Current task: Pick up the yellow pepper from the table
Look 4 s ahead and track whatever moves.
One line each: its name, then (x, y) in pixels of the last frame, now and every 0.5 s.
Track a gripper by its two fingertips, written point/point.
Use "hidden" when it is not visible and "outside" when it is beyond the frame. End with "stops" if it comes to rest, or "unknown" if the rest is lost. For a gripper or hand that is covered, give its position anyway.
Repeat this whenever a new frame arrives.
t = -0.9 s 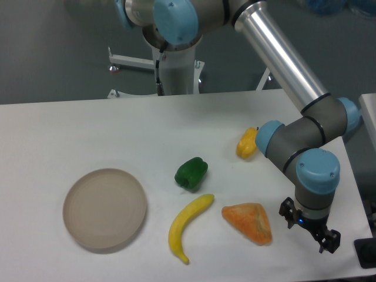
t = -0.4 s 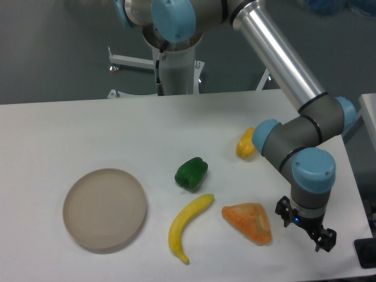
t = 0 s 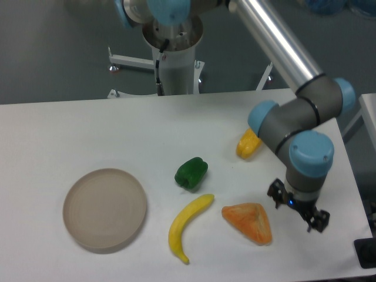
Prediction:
yellow pepper: (248, 143) (248, 143) (248, 143) (248, 143) (248, 143) (248, 143) (250, 143) (258, 151) (263, 169)
gripper: (310, 228)/(280, 207) (285, 177)/(257, 158) (263, 152)/(239, 133) (263, 151)/(240, 132) (261, 151)/(239, 132) (258, 151)/(236, 133) (255, 145)/(245, 137) (265, 148)/(256, 141) (272, 174)/(262, 166)

